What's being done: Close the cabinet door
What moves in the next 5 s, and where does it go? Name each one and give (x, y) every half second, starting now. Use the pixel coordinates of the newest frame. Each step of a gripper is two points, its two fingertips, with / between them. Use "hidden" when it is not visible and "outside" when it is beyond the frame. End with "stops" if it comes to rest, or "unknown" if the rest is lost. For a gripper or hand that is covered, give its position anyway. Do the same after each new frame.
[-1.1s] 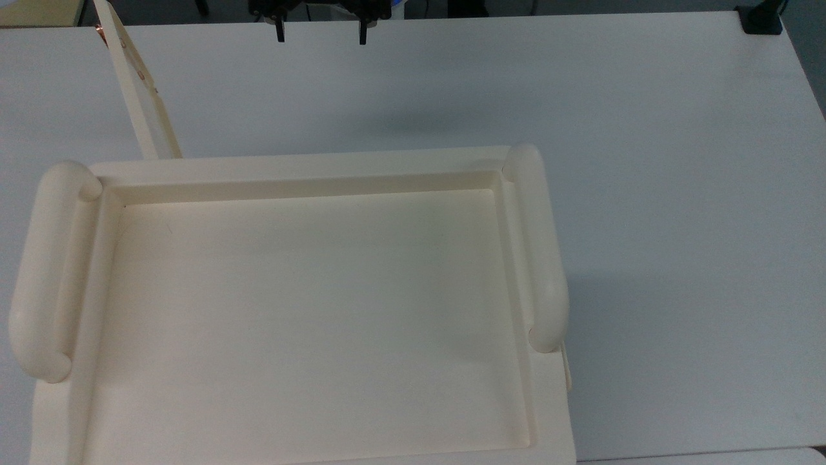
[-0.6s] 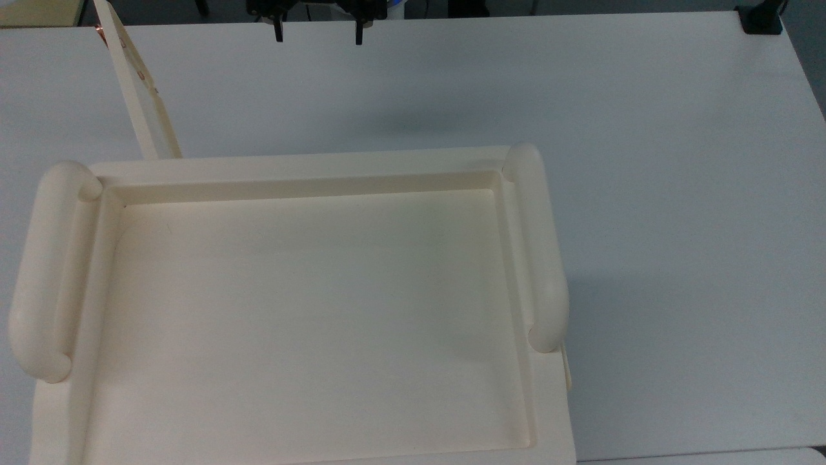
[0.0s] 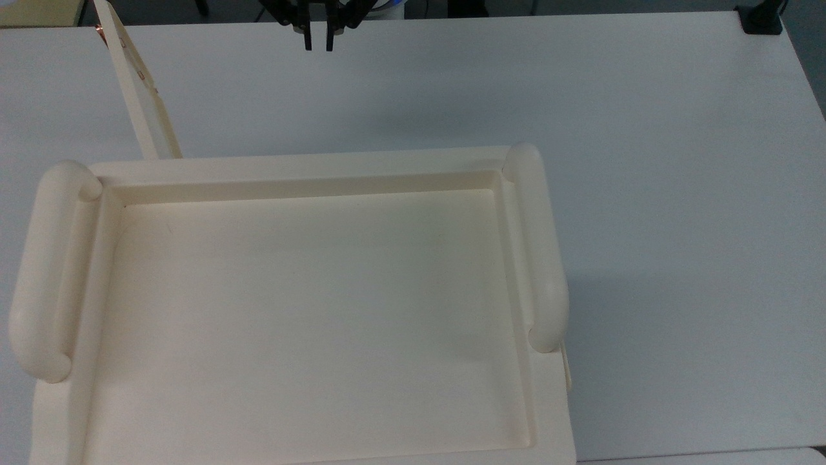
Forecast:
cream cabinet door: (146, 101) (146, 101) (146, 101) (146, 101) (146, 101) (195, 103) (277, 142) hidden hidden hidden hidden
black robot gripper: (308, 49)/(329, 50) (284, 37)/(292, 37) outside (34, 14)/(44, 14) (71, 63)/(82, 62) (146, 86)/(156, 85) (236, 118)/(246, 117) (278, 139)/(287, 138) (276, 164)/(285, 163) (275, 193)/(284, 192) (283, 183)/(291, 182)

